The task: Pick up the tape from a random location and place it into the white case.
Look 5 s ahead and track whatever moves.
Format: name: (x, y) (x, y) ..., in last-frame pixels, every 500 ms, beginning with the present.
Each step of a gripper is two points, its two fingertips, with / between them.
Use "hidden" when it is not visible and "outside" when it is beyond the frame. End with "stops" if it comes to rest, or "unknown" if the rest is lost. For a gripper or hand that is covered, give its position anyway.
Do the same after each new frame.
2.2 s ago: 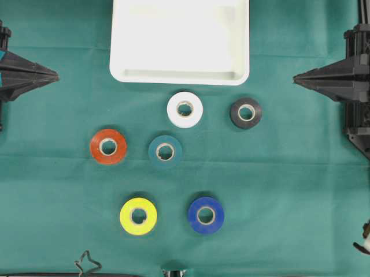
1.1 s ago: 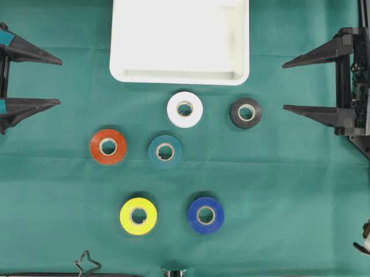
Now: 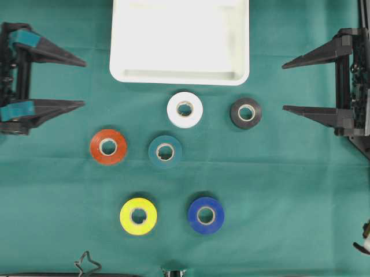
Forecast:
robot's left gripper: (84, 60)/(80, 112) (145, 62)/(142, 115) (202, 65)/(200, 118) (205, 63)/(204, 113) (200, 77)/(200, 122) (193, 79)/(194, 124) (193, 79)/(194, 124) (196, 86)/(197, 128) (197, 95)/(198, 136) (192, 102)/(193, 141) (186, 103)/(187, 140)
robot's right gripper: (288, 114)/(285, 62) (287, 114)/(285, 62) (287, 114)/(285, 62) (287, 114)/(285, 63) (287, 115)/(284, 64) (286, 115)/(283, 64) (285, 115)/(282, 65) (284, 116)/(282, 65) stops

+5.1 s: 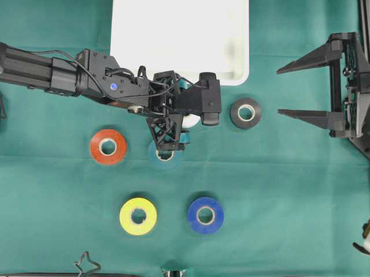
white tape roll: (185, 110) (184, 110) (182, 108) (182, 101) (179, 94) (178, 93) (180, 85) (181, 72) (182, 49) (182, 13) (182, 7)
robot's left gripper: (186, 104)/(187, 140) (185, 108)/(186, 134) (182, 116)/(183, 125) (186, 107)/(187, 117) (181, 98)/(181, 110) (178, 97)/(178, 109) (179, 98)/(179, 110) (178, 98)/(179, 110) (187, 59)/(189, 71) (186, 20)/(188, 30) (185, 18)/(188, 28)

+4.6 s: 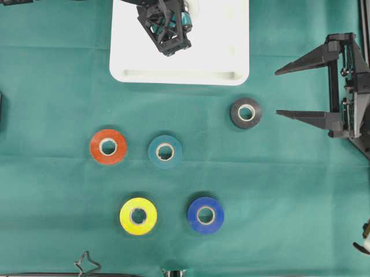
white tape roll: (182, 7) (182, 7) (182, 7) (181, 8) (181, 8) (181, 17) (180, 32) (179, 33) stops
robot's left gripper: (185, 17)/(188, 28) (185, 18)/(188, 28) (185, 18)/(188, 28) (184, 18)/(187, 28) (184, 18)/(187, 28) (186, 24)/(189, 34) (183, 41)/(186, 50) (183, 39)/(185, 48) (178, 28)/(187, 62) (178, 20)/(187, 56) outside/(183, 36)

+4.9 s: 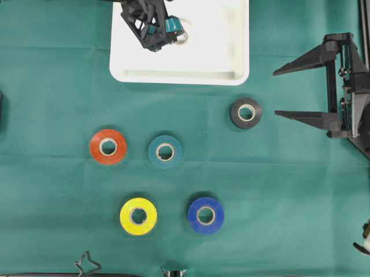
robot's left gripper: outside/(184, 37) (177, 9)/(186, 52) (186, 50)/(188, 94) (157, 45)/(159, 91) (101, 37)/(103, 87) (69, 46)/(71, 94) (63, 56)/(64, 101) stops
robot's right gripper: (278, 118)/(275, 68) (278, 117)/(275, 68) (278, 117)/(275, 68) (278, 117)/(275, 68) (278, 117)/(275, 68) (278, 117)/(275, 68) (274, 118)/(271, 70) (274, 118)/(271, 70) (261, 124)/(257, 76) (227, 133)/(222, 84) (178, 142)/(172, 93)

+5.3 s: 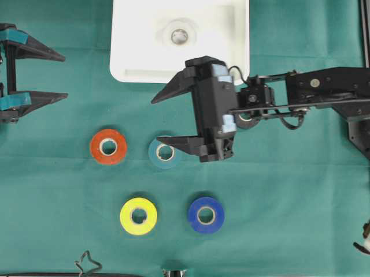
robot's right gripper: (161, 144)/(155, 96) (160, 144)/(158, 98) (164, 144)/(163, 99) (164, 144)/(163, 99) (164, 144)/(163, 99) (159, 148)/(158, 106) (160, 153)/(159, 115) (161, 155)/(160, 119) (161, 150)/(161, 126) (162, 149)/(161, 135) (164, 143)/(163, 130)

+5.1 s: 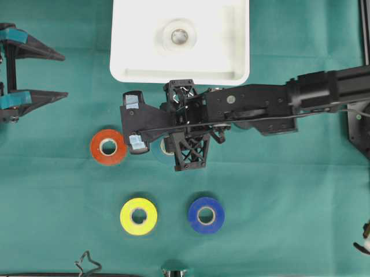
teal tape roll: (169, 147) (172, 141) (175, 139) (175, 139) (175, 123) (176, 107) (182, 39) (193, 4) (201, 9) (235, 14) (234, 13)
robot's right gripper: (164, 142)/(164, 128) (170, 135)/(170, 119) (173, 131)/(173, 116) (173, 132)/(173, 116) (174, 132)/(173, 116) (173, 103)/(173, 88) (178, 28)/(181, 13) outside outside (230, 2)/outside (231, 1)/outside

